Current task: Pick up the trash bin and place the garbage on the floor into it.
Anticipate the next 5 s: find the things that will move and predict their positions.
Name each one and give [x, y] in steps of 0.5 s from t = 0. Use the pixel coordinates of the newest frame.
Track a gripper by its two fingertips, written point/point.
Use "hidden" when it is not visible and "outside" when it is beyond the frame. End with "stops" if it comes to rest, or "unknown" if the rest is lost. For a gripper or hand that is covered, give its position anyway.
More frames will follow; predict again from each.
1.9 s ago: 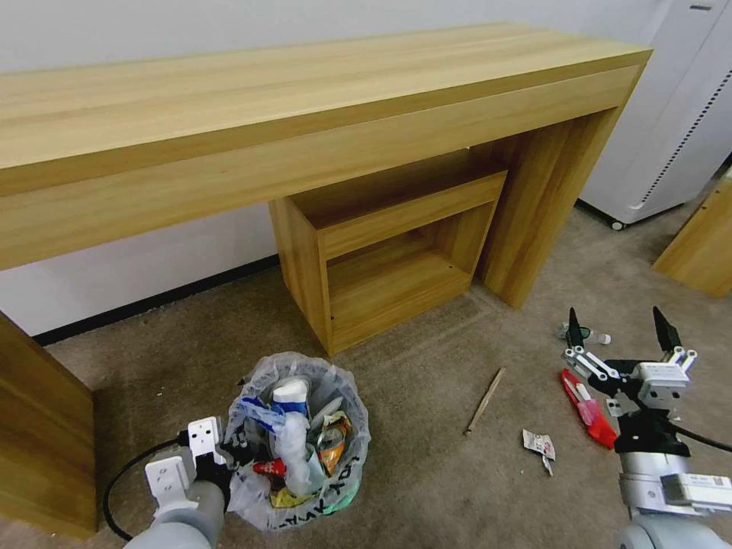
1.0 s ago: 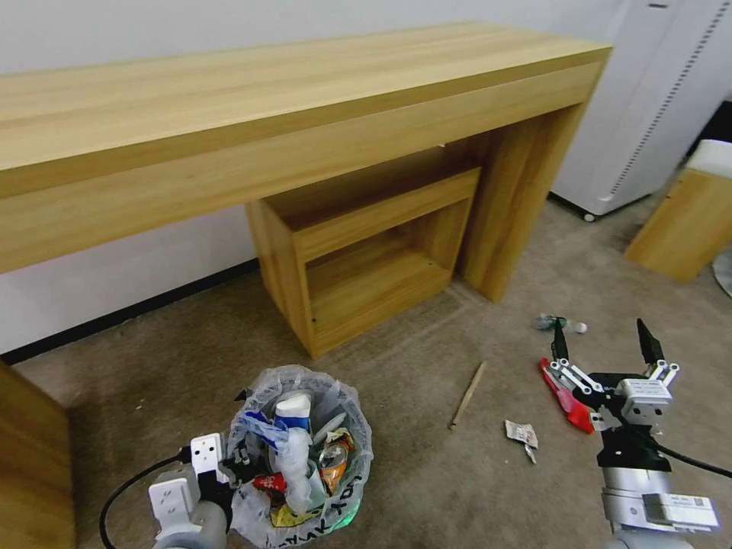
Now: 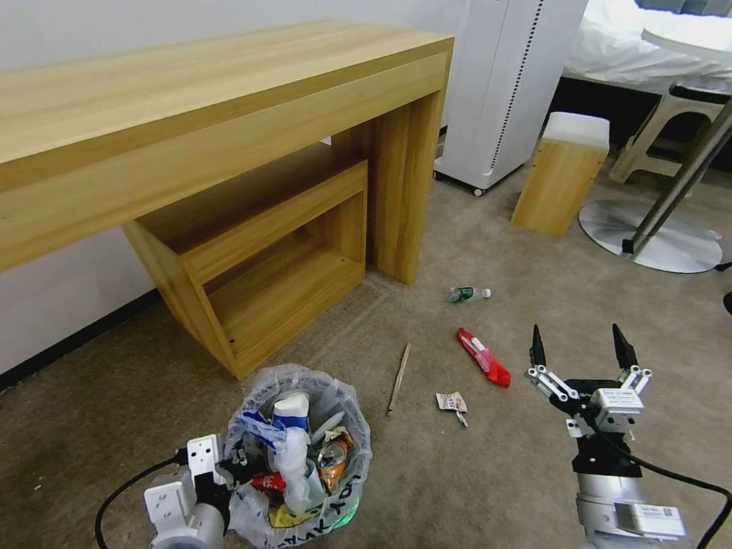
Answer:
trash bin with plastic liner: [297, 456] [295, 455] [293, 456] [291, 457] [288, 458] [285, 460] [283, 461] [277, 464] stops
wooden stick: [399, 379] [405, 415] [405, 420] [405, 425] [405, 429] [406, 432] stops
white printed wrapper: [453, 405] [463, 446] [464, 452] [465, 458] [466, 462] [467, 466] stops
robot's left gripper: [241, 439]/[241, 439] [238, 439]/[238, 438] [236, 441]/[236, 441] [231, 440]/[231, 440] [233, 442]/[233, 442] [231, 440]/[232, 440] [225, 445]/[226, 445] [218, 452]/[219, 452] stops
robot's right gripper: [619, 328]/[540, 328] [604, 329]/[527, 332] [606, 326]/[528, 330] [607, 321]/[533, 323] [579, 324]/[509, 330] [584, 321]/[514, 325] [550, 343]/[507, 330] [476, 371]/[441, 357] [434, 412]/[400, 394] [435, 433]/[399, 417] [434, 443]/[398, 427]

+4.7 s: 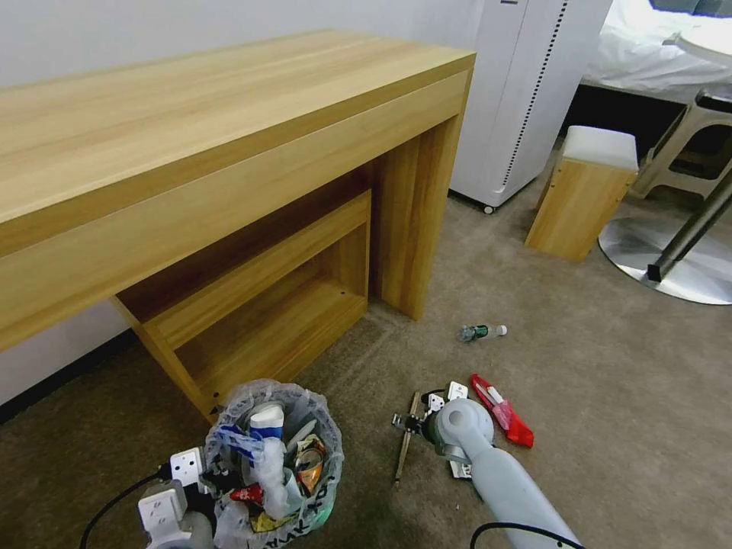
trash bin with plastic liner: [274, 467] [274, 468] [275, 468] [277, 468] [278, 468] [278, 469] [278, 469] [278, 469] [284, 474] [291, 476] [296, 477]
wooden stick: [407, 437] [407, 437] [407, 437] [407, 437] [407, 437] [409, 437] [411, 439] [425, 415] [405, 346] [345, 335] [278, 360]
robot's left gripper: [217, 454]/[217, 454] [212, 456]/[213, 456] [217, 457]/[218, 457] [221, 456]/[222, 456] [221, 459]/[222, 459] [222, 460]/[222, 460] [222, 460]/[222, 460] [222, 458]/[222, 458] [227, 465]/[227, 464] [230, 470]/[231, 469] [239, 472]/[240, 471]
robot's right gripper: [430, 437]/[395, 421] [437, 450]/[400, 432] [427, 459]/[391, 438] [436, 468]/[400, 446] [430, 464]/[396, 443] [422, 459]/[408, 450] [413, 455]/[410, 453] [418, 444]/[418, 444] [411, 347]/[411, 347] [338, 359]/[338, 359] [275, 397]/[275, 397]

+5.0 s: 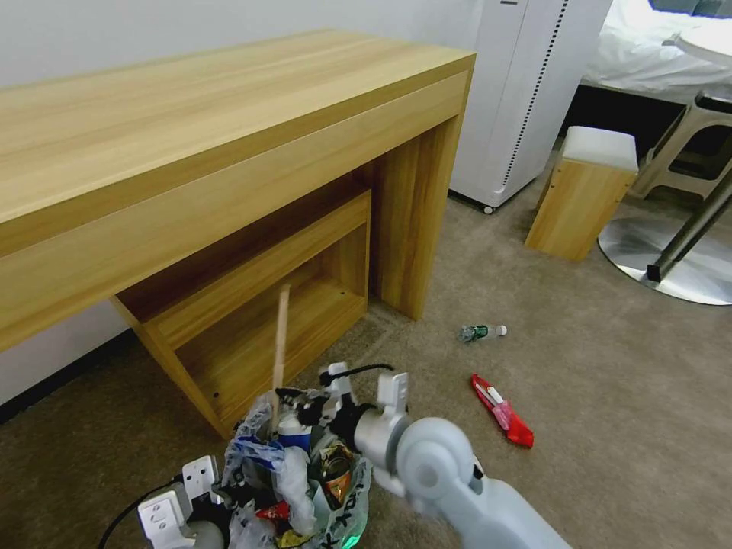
wooden stick: [279, 359] [264, 378] [248, 397] [259, 408] [278, 420] [300, 428] [308, 429] [316, 431] [322, 434] stops
robot's left gripper: [239, 471]/[240, 471] [233, 473]/[234, 473] [225, 477]/[226, 476] [224, 476]/[224, 475] [222, 477]/[223, 477] [225, 474]/[225, 474] [239, 468]/[239, 468] [249, 468]/[249, 468] [247, 467]/[247, 467] [255, 463]/[255, 463] [250, 467]/[250, 467]
robot's right gripper: [277, 394]/[277, 394] [262, 423]/[262, 423] [254, 444]/[254, 444] [273, 451]/[273, 451] [277, 449]/[259, 457] [337, 373]/[294, 384] [462, 348]/[415, 345] [540, 370]/[488, 367] [546, 360]/[516, 396] [550, 404]/[549, 454] [521, 403]/[522, 450]

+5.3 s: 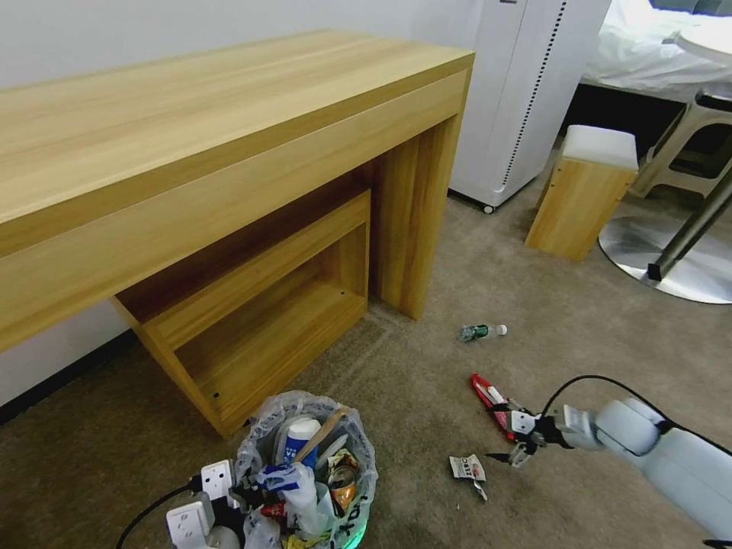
white printed wrapper: [468, 471] [468, 471] [468, 471] [468, 471] [468, 471] [468, 471] [467, 470] [465, 468] [464, 418] [430, 370] [348, 390]
robot's right gripper: [491, 411]/[491, 456] [487, 423]/[486, 467] [487, 430]/[485, 474] [478, 439]/[474, 481] [469, 444]/[464, 486] [461, 447]/[455, 488] [467, 453]/[461, 486] [460, 456]/[458, 467] [460, 419]/[460, 419] [429, 356]/[429, 356] [342, 371]/[342, 371]

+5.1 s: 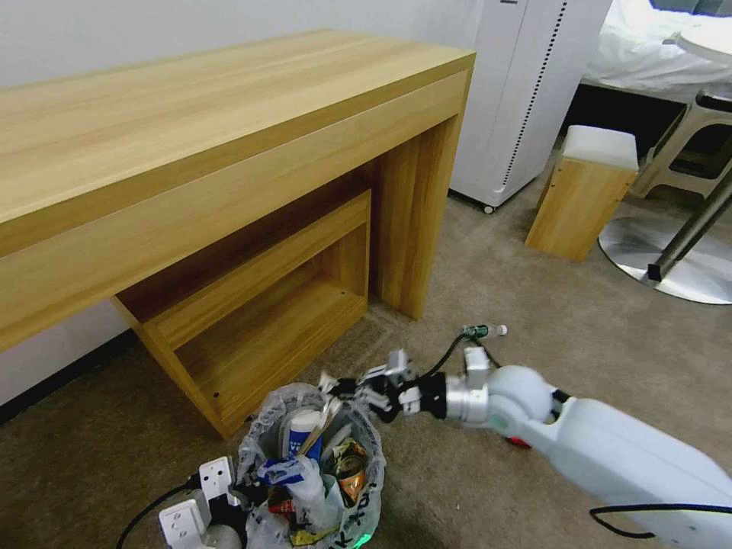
wooden stick: [319, 428] [319, 424] [318, 421] [319, 421] [322, 423] [332, 425] [337, 427] stops
white printed wrapper: [329, 397] [314, 412] [299, 426] [294, 433] [296, 433] [304, 434] [308, 437] stops
robot's right gripper: [324, 388]/[324, 388] [309, 406]/[306, 419] [313, 387]/[305, 425] [324, 357]/[309, 404] [445, 270]/[407, 292] [594, 254]/[526, 274] [668, 275]/[584, 287] [654, 278]/[575, 288] [647, 285]/[568, 295] [620, 291]/[545, 304] [609, 294]/[535, 308]

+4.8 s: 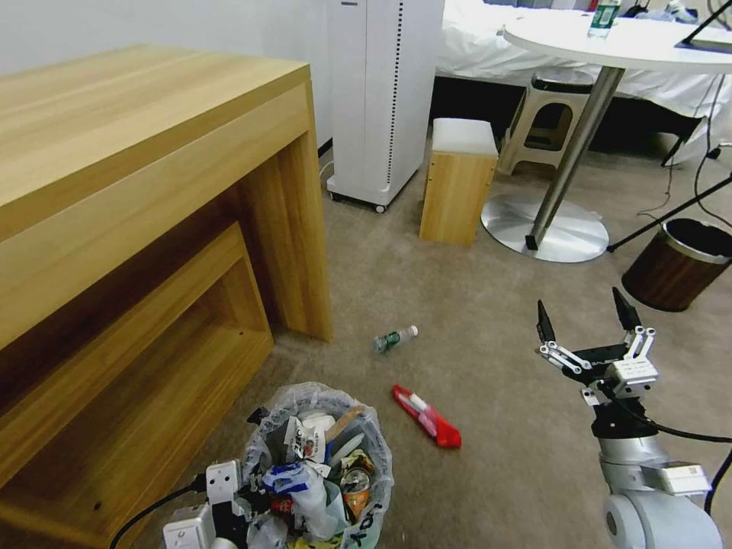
robot's right gripper: [613, 292]/[539, 306] [613, 293]/[538, 307] [625, 285]/[551, 297] [599, 256]/[540, 277] [525, 305]/[486, 330] [505, 374]/[479, 401] [468, 404]/[444, 428] [434, 419]/[410, 442] [434, 434]/[408, 456] [435, 438]/[409, 459] [427, 443]/[408, 458]

